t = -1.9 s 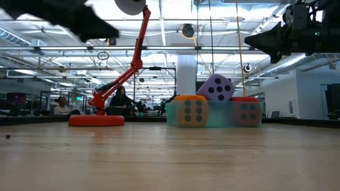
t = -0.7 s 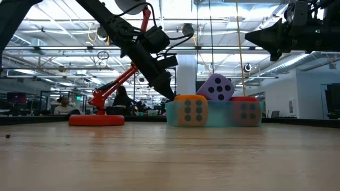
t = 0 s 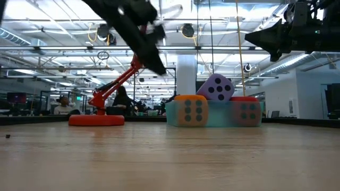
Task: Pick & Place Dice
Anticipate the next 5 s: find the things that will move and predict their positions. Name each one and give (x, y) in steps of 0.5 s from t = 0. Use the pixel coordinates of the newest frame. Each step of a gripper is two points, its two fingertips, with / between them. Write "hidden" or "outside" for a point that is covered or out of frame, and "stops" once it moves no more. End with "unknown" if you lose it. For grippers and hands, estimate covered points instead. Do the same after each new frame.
robot's left gripper: (163, 75)/(165, 75) outside outside (72, 29)/(72, 29) (79, 49)/(79, 49) (79, 50)/(79, 50) (82, 52)/(82, 52) (84, 50)/(84, 50) stops
robot's right gripper: (249, 46)/(249, 46) (249, 45)/(249, 45) (245, 45)/(245, 46) (252, 43)/(252, 43) (251, 48)/(251, 48) (253, 51)/(253, 51) (259, 53)/(259, 53) stops

